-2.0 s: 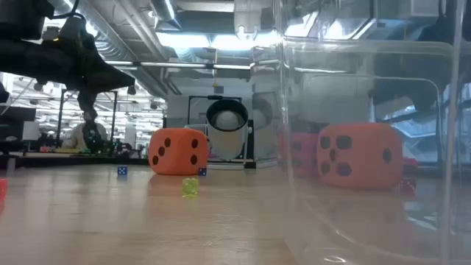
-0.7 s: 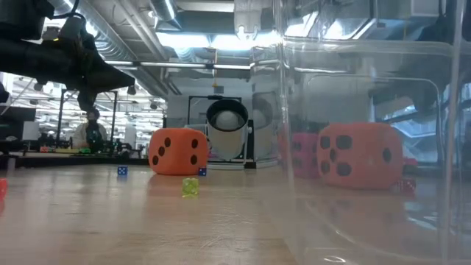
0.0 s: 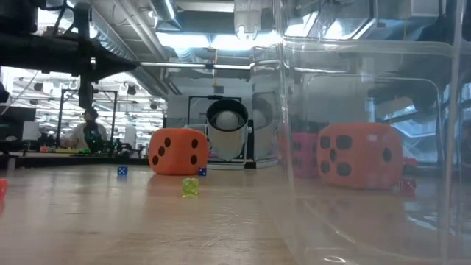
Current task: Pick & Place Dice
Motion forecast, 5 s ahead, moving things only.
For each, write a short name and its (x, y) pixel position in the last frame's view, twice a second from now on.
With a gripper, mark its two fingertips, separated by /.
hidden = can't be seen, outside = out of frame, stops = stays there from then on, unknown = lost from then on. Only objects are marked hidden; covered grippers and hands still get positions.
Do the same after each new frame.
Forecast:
large orange foam die: (360, 155) (360, 155) (360, 155) (360, 155) (360, 155) (360, 155) (360, 155) (360, 155) (359, 155) (354, 155) (349, 155)
robot's left gripper: (137, 70)/(137, 70) (131, 71)/(131, 71) (134, 59)/(134, 59) (146, 30)/(146, 24) (151, 35)/(152, 29) stops
robot's right gripper: (369, 81)/(366, 90) (363, 61)/(362, 73) (367, 17)/(366, 28) (349, 15)/(350, 18) (385, 59)/(381, 64) (380, 111)/(369, 110) (367, 135)/(354, 132) (365, 160)/(351, 155) (361, 173)/(349, 168) (360, 180)/(351, 177) (357, 181)/(354, 180)

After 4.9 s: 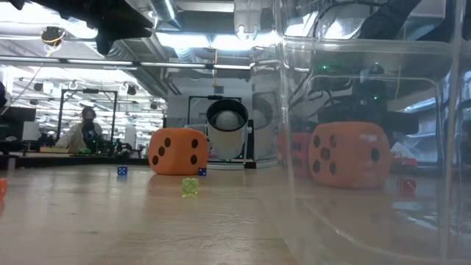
robot's left gripper: (151, 35)/(153, 28) (151, 35)/(153, 28) (151, 35)/(153, 28) (154, 23)/(155, 13) (153, 13)/(152, 3) (154, 2)/outside (156, 10)/outside (158, 13)/(159, 5) stops
robot's right gripper: (357, 181)/(353, 180) (370, 176)/(368, 175) (363, 139)/(363, 140) (319, 53)/(320, 58) outside outside outside (469, 60)/(460, 66) (448, 66)/(441, 71) (450, 61)/(436, 76) (461, 56)/(439, 85)

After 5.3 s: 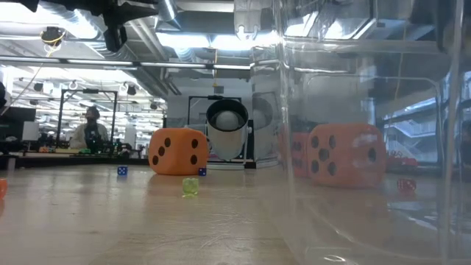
clear plastic bin: (368, 132) (368, 132) (363, 132) (358, 129) (365, 127) (375, 125) stops
robot's left gripper: (160, 14)/(160, 7) (161, 16)/(161, 8) (161, 16)/(161, 9) (163, 19)/(163, 12) (164, 21)/(165, 14) (164, 21)/(165, 14) (164, 21)/(165, 14) (164, 21)/(165, 14) (164, 21)/(165, 14) (165, 23)/(166, 16) (166, 12)/(166, 4)
robot's right gripper: (446, 27)/(427, 73) (422, 16)/(423, 67) (402, 22)/(418, 72) (395, 33)/(394, 81) (461, 74)/(445, 97) (427, 59)/(419, 83) outside/(391, 21) outside outside outside outside

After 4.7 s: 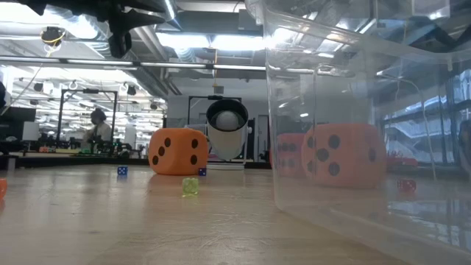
robot's left gripper: (165, 21)/(165, 14) (168, 8)/(167, 0) (169, 4)/outside (169, 4)/outside (170, 4)/outside (170, 4)/outside (170, 3)/outside outside outside outside outside
robot's right gripper: outside outside outside outside outside outside outside outside outside/(445, 32) outside outside

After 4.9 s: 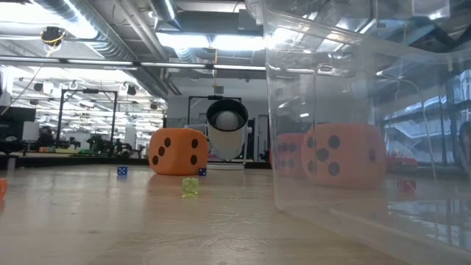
small translucent yellow die: hidden hidden hidden hidden hidden (363, 88) (375, 131) (386, 174) (391, 191) stops
robot's left gripper: outside outside outside outside outside outside outside outside (134, 10)/(134, 4) (128, 22)/(128, 17) (127, 22)/(127, 17)
robot's right gripper: outside outside outside outside outside outside outside outside/(362, 11) (320, 44)/(341, 56) (307, 94)/(331, 98) (311, 122)/(336, 119)

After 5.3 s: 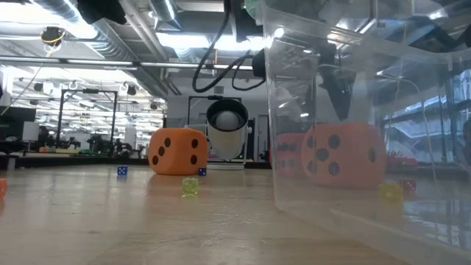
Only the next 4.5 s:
large orange foam die: (344, 155) (345, 155) (346, 155) (347, 155) (349, 155) (359, 156) stops
robot's right gripper: (308, 122)/(334, 120) (316, 140)/(338, 135) (319, 140)/(330, 138) (321, 139)/(322, 139) (323, 135)/(324, 135) (333, 132)/(333, 132) (328, 122)/(328, 122) (326, 114)/(327, 114) (334, 82)/(346, 84) (372, 101)/(389, 108)

